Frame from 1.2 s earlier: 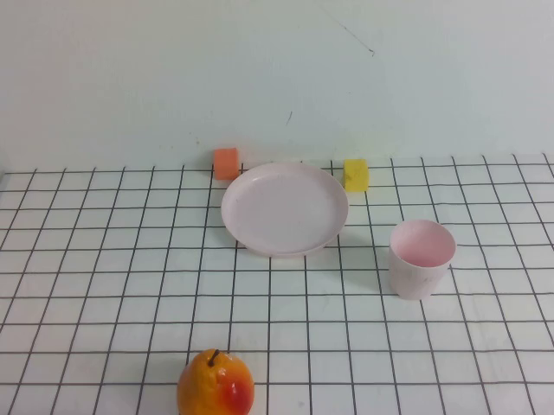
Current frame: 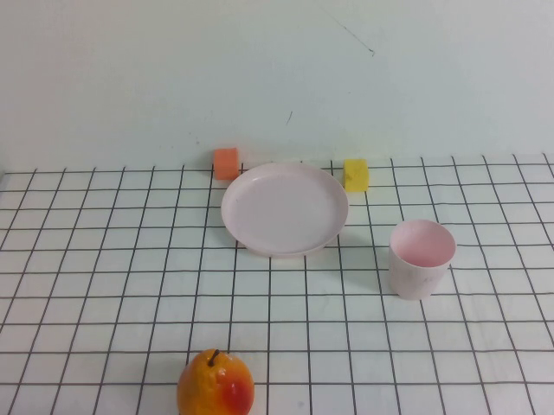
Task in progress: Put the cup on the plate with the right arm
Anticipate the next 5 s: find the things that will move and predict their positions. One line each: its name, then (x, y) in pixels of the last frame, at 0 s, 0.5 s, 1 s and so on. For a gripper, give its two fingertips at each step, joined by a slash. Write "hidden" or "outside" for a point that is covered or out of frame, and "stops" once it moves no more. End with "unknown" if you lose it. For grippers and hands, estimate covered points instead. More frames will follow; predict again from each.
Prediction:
pink cup: (421, 259) (421, 259) (421, 259) (421, 259) (421, 259) (421, 259) (422, 259) (425, 259) (380, 230) (336, 201) (305, 184)
robot's right gripper: outside outside outside outside (512, 189)/(512, 189) (469, 212)/(469, 212) (455, 238)/(479, 214) (436, 256)/(446, 249) (357, 153)/(359, 152) (328, 168)/(329, 167) (315, 178)/(325, 170)

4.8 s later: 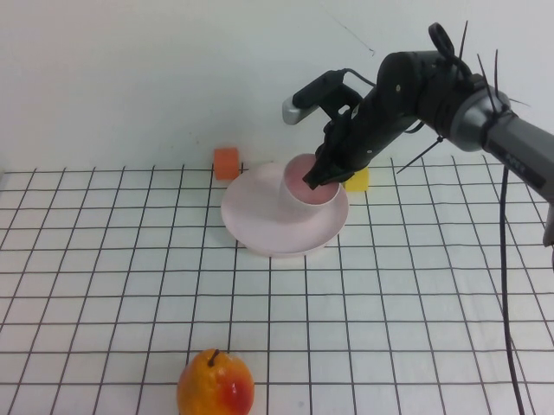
robot's right gripper: (321, 177)/(323, 176) (309, 157)/(326, 145) (346, 39)/(356, 34) outside (541, 26)/(541, 25) outside outside outside outside outside outside

